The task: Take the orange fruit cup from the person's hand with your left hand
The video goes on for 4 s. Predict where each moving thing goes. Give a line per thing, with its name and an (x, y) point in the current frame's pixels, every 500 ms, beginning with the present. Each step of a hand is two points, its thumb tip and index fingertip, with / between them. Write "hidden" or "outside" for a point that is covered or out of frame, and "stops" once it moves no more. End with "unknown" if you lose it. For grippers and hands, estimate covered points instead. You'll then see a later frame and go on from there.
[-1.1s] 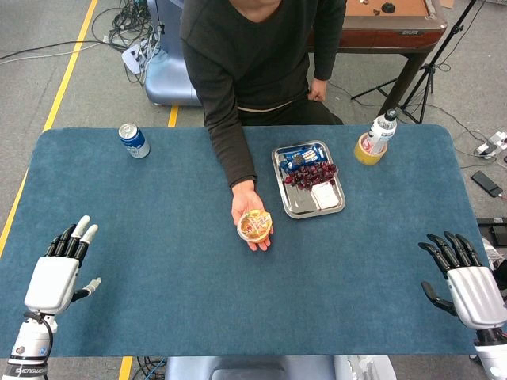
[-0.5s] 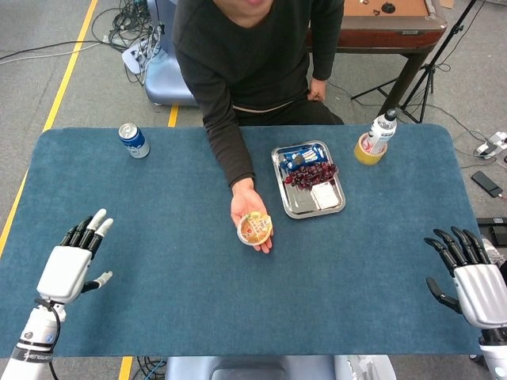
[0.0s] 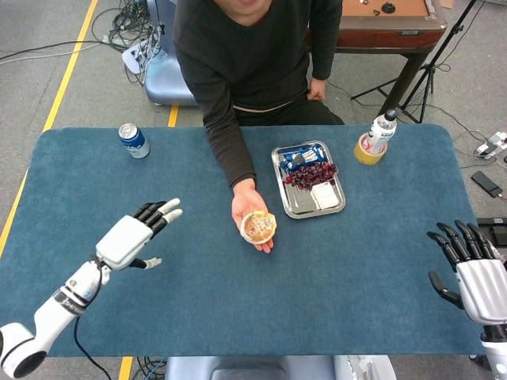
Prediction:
orange fruit cup: (258, 227) (260, 228) (262, 227) (264, 227) (265, 227) (249, 224) (218, 217) (196, 222) (189, 226)
left robot hand: (161, 260)/(181, 211) (214, 255)/(249, 214) (245, 255)/(284, 222) (253, 252)/(292, 220) (257, 249)/(292, 222) (244, 242)/(267, 214) (216, 235)/(235, 205) (194, 240)/(211, 211) (186, 242)/(202, 202)
right robot hand: (430, 272)/(428, 233) (434, 272)/(433, 232) (442, 276)/(442, 236) (446, 277)/(447, 237) (451, 279)/(452, 240) (448, 280)/(450, 240) (443, 279)/(443, 240) stops

